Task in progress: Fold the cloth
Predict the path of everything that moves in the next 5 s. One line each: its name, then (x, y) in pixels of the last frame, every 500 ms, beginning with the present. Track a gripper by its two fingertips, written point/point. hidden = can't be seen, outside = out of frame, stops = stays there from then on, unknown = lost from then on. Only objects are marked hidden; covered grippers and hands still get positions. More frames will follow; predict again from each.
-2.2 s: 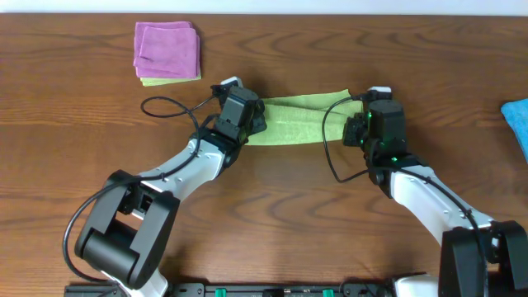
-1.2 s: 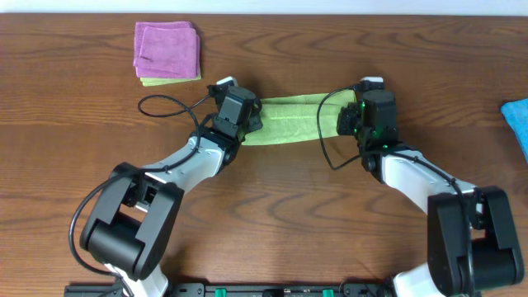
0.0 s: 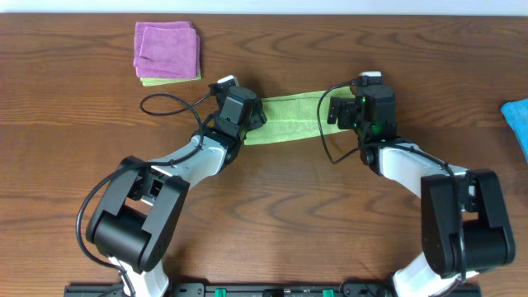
robot's left gripper: (235, 110)/(257, 102) (250, 117)/(271, 110) (255, 128)/(279, 120) (251, 131)/(276, 123) (229, 124)/(253, 114) (226, 123)/(250, 113) (234, 125)/(257, 116) stops
robot's right gripper: (333, 98)/(369, 99) (329, 112)/(363, 115) (336, 119)/(357, 118) (341, 123)/(350, 123) (337, 132)/(342, 132) (331, 135)/(364, 137) (339, 129)/(367, 131) (348, 132)/(365, 136) (341, 127)/(356, 130) (343, 126)/(354, 128) (347, 129)/(347, 129)

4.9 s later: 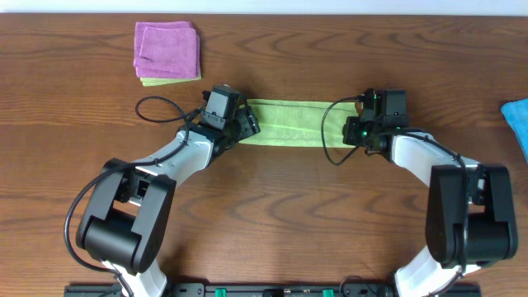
robot's left gripper: (234, 128)/(256, 119) (234, 128)/(256, 119) (234, 128)/(257, 119) (235, 128)/(258, 120) (248, 121)/(268, 113) (257, 125)/(280, 119) stops
robot's right gripper: (345, 129)/(349, 129) (350, 114)/(350, 115) (340, 118)/(370, 120) (344, 121)/(375, 123) (346, 123)/(374, 125) (346, 123)/(374, 125) (344, 124)/(373, 126) (342, 125)/(367, 126) (353, 126)/(353, 126) (335, 117)/(335, 117) (341, 110)/(341, 110)

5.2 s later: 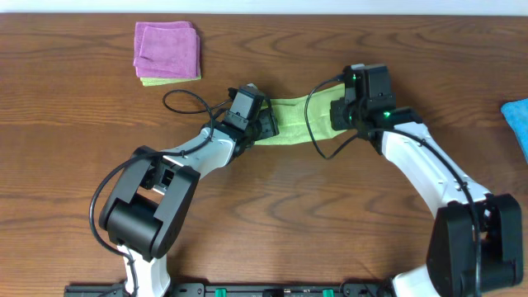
green cloth: (299, 118) (295, 115) (292, 116) (284, 117) (276, 118) (268, 119) (264, 118) (260, 117) (252, 118) (247, 119) (246, 118)
robot's left gripper: (255, 125)/(276, 120) (255, 125)/(276, 120) (250, 118)/(272, 111) (231, 107)/(257, 100) (224, 112)/(250, 106) (221, 118)/(247, 113) (190, 116)/(216, 109) (182, 125)/(209, 118) (184, 128)/(210, 122) (185, 128)/(210, 122) (168, 123)/(193, 115)
robot's right gripper: (341, 107)/(341, 107) (333, 101)/(333, 101) (326, 103)/(326, 103) (313, 103)/(313, 103) (304, 107)/(304, 107) (291, 103)/(291, 103) (312, 104)/(312, 104) (294, 95)/(294, 95) (278, 103)/(278, 103) (255, 105)/(255, 105) (238, 122)/(238, 122)

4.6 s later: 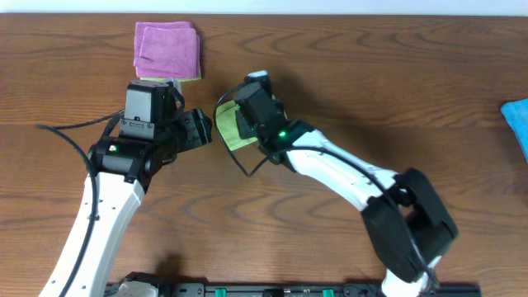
robot's left gripper: (185, 128)/(210, 122) (159, 125)/(185, 117) (157, 139)/(183, 130) (157, 139)/(182, 130) (157, 136)/(183, 127) (157, 134)/(182, 125) (157, 131)/(182, 122) stops
robot's right gripper: (250, 109)/(250, 109) (235, 123)/(235, 123) (231, 120)/(231, 120) (214, 127)/(248, 117) (210, 114)/(247, 104) (268, 89)/(274, 88) (250, 108)/(250, 108) (253, 115)/(253, 115) (253, 102)/(253, 102) (268, 107)/(268, 107) (268, 113)/(268, 113)

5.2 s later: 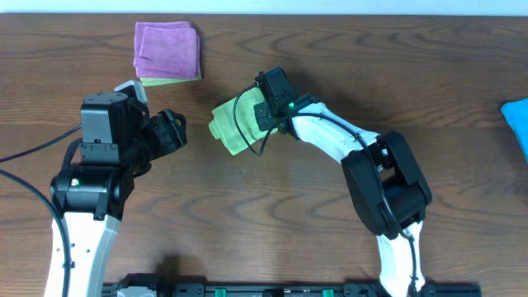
robot's left gripper: (158, 128)/(183, 118) (160, 129)/(185, 120) (181, 154)/(206, 148) (190, 156)/(215, 152) (191, 156)/(216, 152) (191, 153)/(217, 150) (205, 163)/(231, 163) (242, 168)/(266, 167) (251, 148)/(288, 143) (245, 162)/(271, 134) (262, 158)/(273, 127)
robot's right gripper: (268, 113)/(268, 113) (280, 97)/(280, 97) (363, 128)/(363, 128) (394, 178)/(431, 194) (377, 196)/(422, 199) (374, 205)/(419, 204) (420, 201)/(465, 220) stops

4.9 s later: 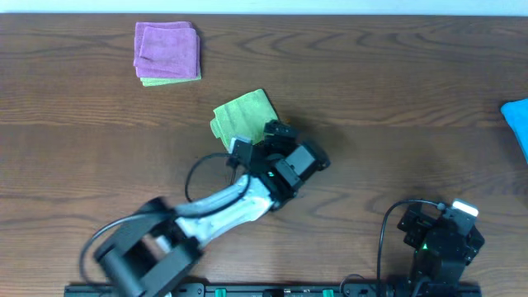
green cloth: (247, 121) (247, 121) (247, 121) (247, 117) (247, 113) (247, 111) (248, 108) (252, 104) (255, 103) (260, 104) (242, 105)
robot's left gripper: (265, 155)/(275, 122) (253, 166)/(264, 134) (239, 160)/(246, 128) (232, 147)/(235, 115) (220, 133)/(218, 102) (236, 137)/(236, 106) (226, 133)/(224, 102) (227, 117)/(225, 107) (233, 112)/(233, 111) (234, 103)/(234, 102) (230, 88)/(230, 87)

